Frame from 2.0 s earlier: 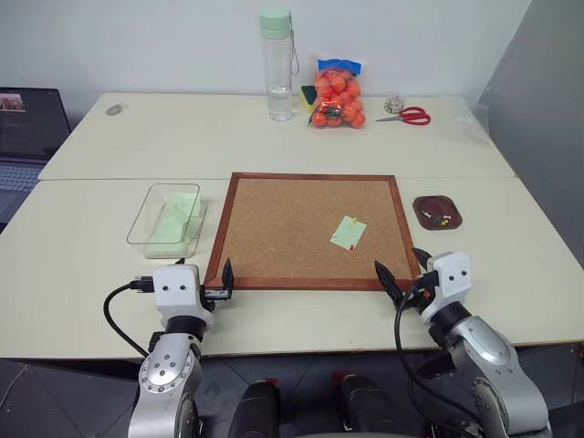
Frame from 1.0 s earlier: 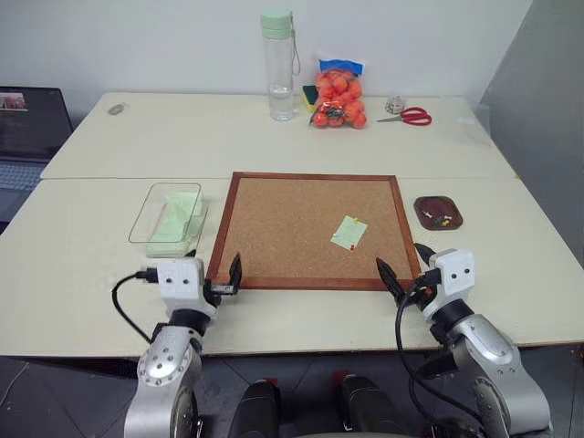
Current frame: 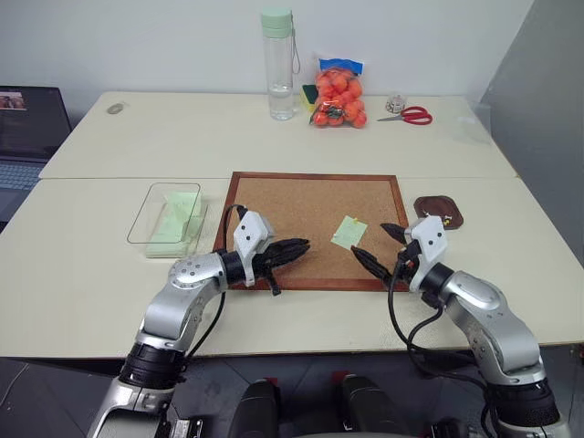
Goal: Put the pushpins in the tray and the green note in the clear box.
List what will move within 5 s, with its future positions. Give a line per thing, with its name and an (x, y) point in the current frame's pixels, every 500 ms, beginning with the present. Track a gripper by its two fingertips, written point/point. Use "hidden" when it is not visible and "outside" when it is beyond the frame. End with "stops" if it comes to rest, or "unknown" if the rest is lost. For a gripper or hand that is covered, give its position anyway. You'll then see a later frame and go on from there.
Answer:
right gripper: (350, 245)/(381, 224) (349, 229)/(378, 212) (344, 224)/(372, 208) (346, 221)/(357, 215) (347, 221)/(350, 219) (348, 218)/(351, 215) (349, 218)/(352, 215) (350, 218)/(354, 215) (358, 211)/(361, 208) (367, 202)/(370, 199) (432, 193)/(435, 192)

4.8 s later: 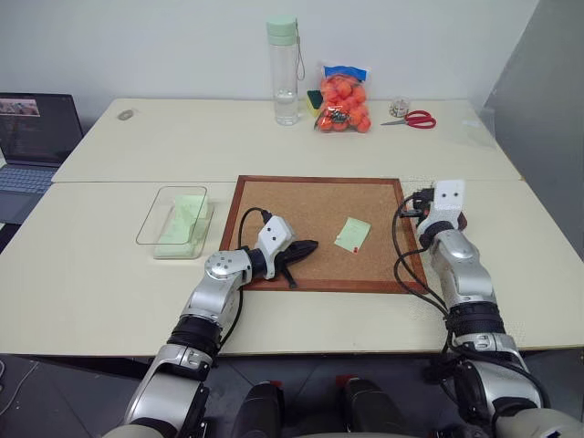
right gripper: (423, 192)/(427, 190) (444, 195)/(448, 194) (444, 197)/(449, 196) (437, 199)/(458, 196) (423, 204)/(457, 197) (399, 220)/(430, 207) (368, 241)/(393, 224) (346, 255)/(361, 238) (349, 247)/(359, 236) (352, 239)/(356, 234) (388, 217)/(390, 214)

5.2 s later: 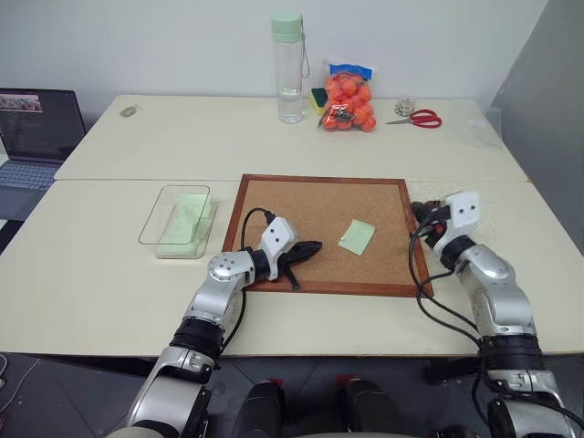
green note: (357, 237) (357, 237) (356, 237) (356, 237) (356, 237) (355, 237) (356, 237) (356, 237) (358, 231) (361, 224) (359, 230)
left gripper: (322, 242)/(322, 245) (322, 242)/(322, 245) (321, 242)/(321, 245) (321, 242)/(321, 245) (321, 242)/(321, 245) (320, 242)/(320, 245) (321, 242)/(321, 245) (321, 242)/(321, 245) (321, 242)/(321, 245) (321, 242)/(321, 245) (330, 232)/(329, 242)
right gripper: (411, 204)/(413, 202) (448, 195)/(452, 193) (436, 198)/(463, 194) (417, 205)/(449, 198) (349, 240)/(374, 217) (327, 255)/(349, 229) (328, 242)/(339, 231) (335, 237)/(338, 234) (338, 230)/(340, 227) (341, 222)/(344, 219) (339, 230)/(341, 226)

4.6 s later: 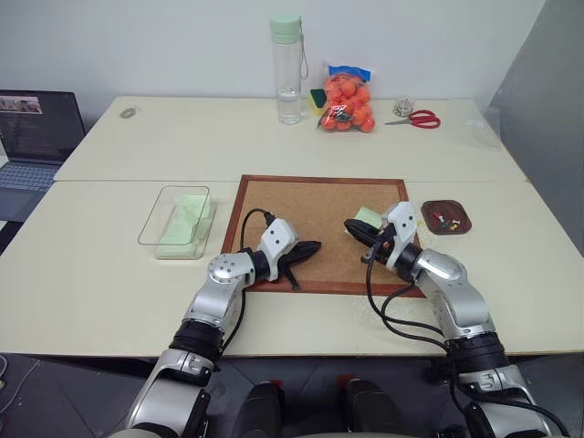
yellow pushpin: (418, 224) (417, 222) (417, 221) (416, 221) hidden hidden hidden hidden hidden (407, 218) (407, 218)
green note: (364, 224) (357, 232) (352, 238) (350, 241) (347, 232) (342, 225) (336, 225) (338, 221) (353, 224) (371, 229) (367, 226)
left gripper: (321, 242)/(321, 245) (332, 229)/(331, 241) (342, 221)/(341, 240) (347, 230)/(345, 239) (346, 234)/(345, 237) (342, 230)/(341, 234) (338, 225)/(336, 228) (335, 221)/(335, 223) (347, 226)/(349, 230) (358, 232)/(362, 236) (354, 229)/(358, 233)
right gripper: (344, 223)/(347, 220) (337, 231)/(340, 228) (332, 238)/(335, 235) (330, 240)/(332, 236) (334, 230)/(336, 226) (339, 225)/(341, 222) (341, 228)/(343, 225) (363, 204)/(365, 201) (417, 189)/(420, 186) (441, 191)/(451, 189) (422, 195)/(452, 188)

